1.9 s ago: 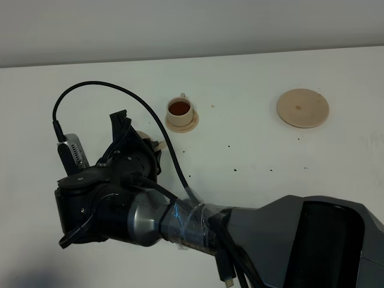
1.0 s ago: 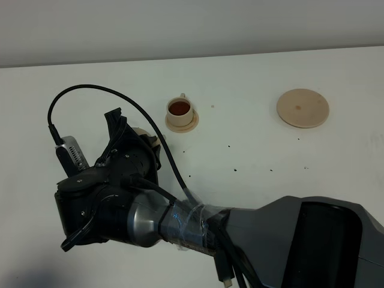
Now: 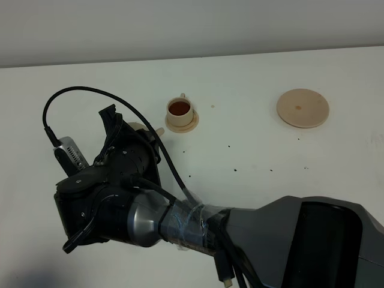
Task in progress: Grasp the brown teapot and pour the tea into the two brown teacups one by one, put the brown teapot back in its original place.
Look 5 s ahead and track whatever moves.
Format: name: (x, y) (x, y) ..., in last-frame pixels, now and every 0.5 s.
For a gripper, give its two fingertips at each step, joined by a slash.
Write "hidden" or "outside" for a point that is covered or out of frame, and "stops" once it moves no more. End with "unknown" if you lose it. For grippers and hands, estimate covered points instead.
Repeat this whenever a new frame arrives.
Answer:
black robot gripper: (158, 140)/(152, 131) (158, 138)/(152, 129) (158, 136)/(152, 127) (158, 134)/(151, 125) (157, 132)/(150, 123) (157, 131)/(150, 122) (157, 131)/(150, 122) (157, 131)/(150, 122) (157, 131)/(150, 122) (157, 132)/(151, 123) (162, 143)/(157, 134)

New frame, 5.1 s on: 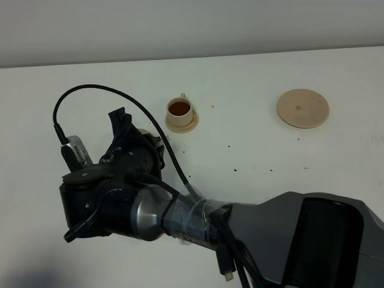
brown teapot: (136, 149) hidden (189, 115) (254, 78) (300, 100) (301, 100) (302, 100) (303, 101) stops
black robot gripper: (164, 147)/(160, 137) (162, 147)/(164, 139) (211, 127)/(218, 123) (273, 95)/(281, 91) (315, 114)/(325, 110) (316, 114)/(326, 110) (318, 115)/(327, 110) (317, 117)/(327, 112) (317, 122)/(334, 115) (314, 125)/(344, 113) outside

